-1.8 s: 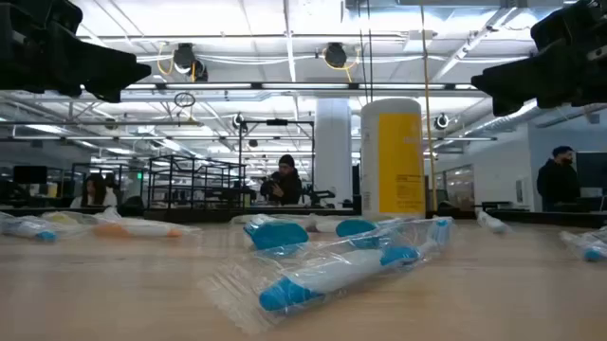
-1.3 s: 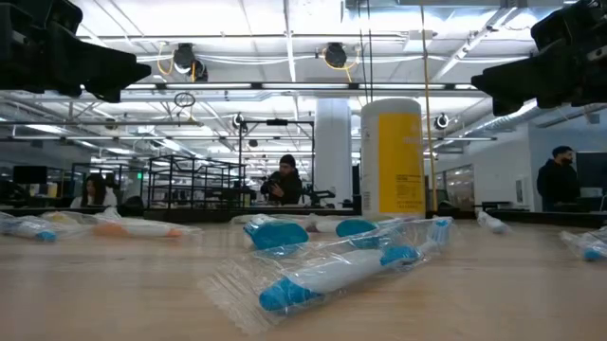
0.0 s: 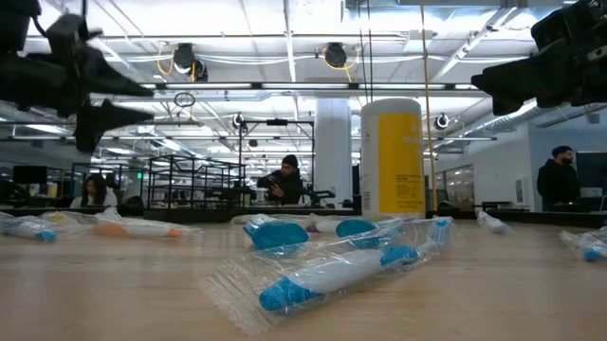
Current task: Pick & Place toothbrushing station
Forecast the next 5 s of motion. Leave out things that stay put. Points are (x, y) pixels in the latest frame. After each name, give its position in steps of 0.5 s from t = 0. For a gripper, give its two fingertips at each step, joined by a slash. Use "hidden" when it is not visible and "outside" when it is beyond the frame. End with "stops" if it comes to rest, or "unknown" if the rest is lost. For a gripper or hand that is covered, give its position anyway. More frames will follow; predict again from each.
wrapped grey and white toothbrush: (83, 218) (83, 218) (83, 218) (83, 218) (83, 218) (83, 218) (87, 217) (77, 213) (89, 173) (141, 107) (167, 84)
wrapped orange and white toothbrush: (121, 226) (121, 226) (121, 226) (121, 226) (121, 226) (121, 226) (113, 227) (99, 228) (92, 228) stops
robot's left gripper: (154, 119)/(154, 97) (161, 81)/(156, 53) (180, 76)/(184, 54) (117, 159)/(136, 151) (94, 194)/(119, 196) (81, 215)/(108, 221) (94, 225)/(108, 229) (81, 223)/(86, 225) (114, 167)/(114, 167) (174, 87)/(174, 87) (189, 46)/(190, 46)

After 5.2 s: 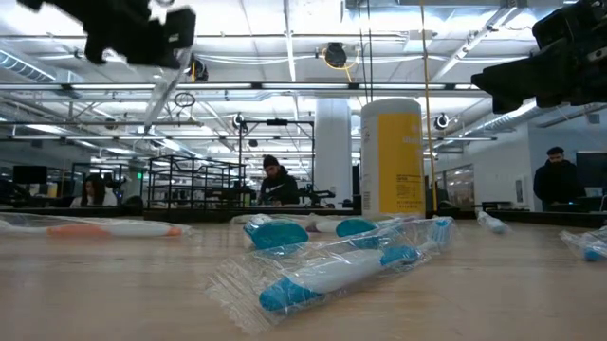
wrapped grey and white toothbrush: (167, 87) (176, 95) (185, 103) (188, 113) (189, 123) (191, 134) (187, 141) (184, 148) (180, 154) (177, 159) (168, 151)
robot's left gripper: (177, 69)/(177, 69) (177, 86)/(177, 86) (202, 72)/(202, 72) (200, 110)/(200, 110) (195, 121)/(195, 121) (198, 121)/(199, 121) (186, 131)/(194, 133) (193, 135)/(203, 137) (205, 155)/(213, 154) (204, 154)/(205, 154) (194, 131)/(194, 131)

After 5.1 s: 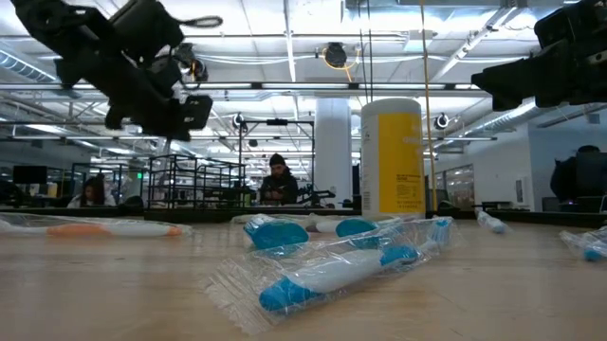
wrapped grey and white toothbrush: (166, 149) (165, 153) (170, 163) (172, 163) (175, 159) (179, 154) (180, 151) (179, 150) (176, 150) (171, 151) (171, 151)
robot's left gripper: (189, 139)/(190, 139) (185, 143)/(188, 143) (182, 158)/(193, 159) (180, 162)/(191, 164) (185, 154)/(197, 158) (187, 130)/(204, 131) (202, 99)/(214, 97) (204, 108)/(209, 107) (197, 122)/(201, 122) (188, 137)/(191, 137) (186, 141)/(189, 142)

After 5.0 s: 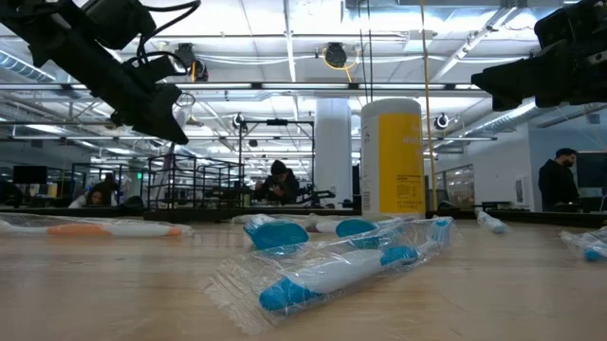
wrapped orange and white toothbrush: (91, 228) (91, 228) (91, 228) (91, 228) (91, 228) (91, 228) (91, 228) (93, 228) (102, 224) (174, 163) (222, 121)
robot's left gripper: (186, 141)/(189, 142) (180, 145)/(189, 146) (179, 144)/(188, 142) (173, 120)/(175, 107) (153, 110)/(151, 85) (93, 173)/(76, 156) (103, 197)/(87, 190) (77, 237)/(56, 242) (80, 229)/(78, 229) (169, 138)/(166, 140) (223, 112)/(221, 114)
robot's right gripper: (483, 81)/(474, 86) (483, 81)/(474, 86) (483, 81)/(474, 86) (483, 81)/(474, 85) (483, 68)/(473, 75) (484, 30)/(474, 39) (450, 36)/(444, 45) (378, 31)/(375, 42) (277, 46)/(277, 57) (240, 114)/(243, 129) (235, 96)/(239, 117)

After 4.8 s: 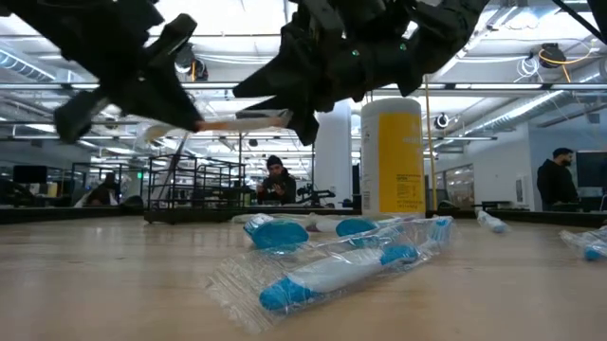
wrapped orange and white toothbrush: (216, 126) (230, 114) (239, 107) (240, 112) (244, 122) (246, 62) (248, 22) (247, 13) (242, 16) (239, 11) (239, 4)
robot's left gripper: (207, 122)/(205, 124) (225, 105)/(224, 107) (229, 98)/(227, 101) (230, 97)/(227, 104) (238, 53)/(226, 70) outside (172, 9)/(156, 7) outside outside outside outside
robot's right gripper: (235, 96)/(238, 118) (236, 112)/(243, 128) (238, 115)/(242, 124) (243, 125)/(245, 129) (250, 136)/(251, 139) (240, 90)/(239, 95) (233, 10)/(230, 17) (232, 7)/(229, 15) (225, 20)/(224, 27) (222, 22)/(221, 29) outside/(223, 2)

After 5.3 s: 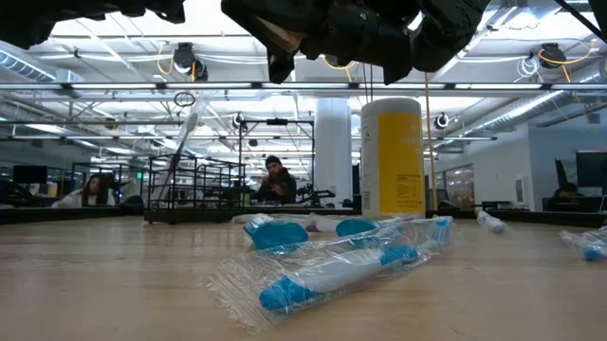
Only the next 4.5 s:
wrapped orange and white toothbrush: (239, 3) (237, 18) (235, 34) (226, 51) (192, 72) (170, 101) (166, 119) (164, 131) (167, 151) (169, 157)
robot's left gripper: outside outside outside (222, 40)/(222, 40) (204, 40)/(205, 39) (176, 94)/(177, 94) (174, 101)/(176, 100) (172, 122)/(175, 121) (173, 150)/(177, 150) (173, 154)/(180, 153)
robot's right gripper: outside/(223, 4) (226, 1)/(223, 11) (237, 43)/(235, 59) (284, 127)/(285, 135) (284, 128)/(285, 137) (283, 127)/(285, 136) (283, 127)/(284, 136) (282, 125)/(283, 134) (280, 122)/(281, 131) (279, 121)/(280, 130)

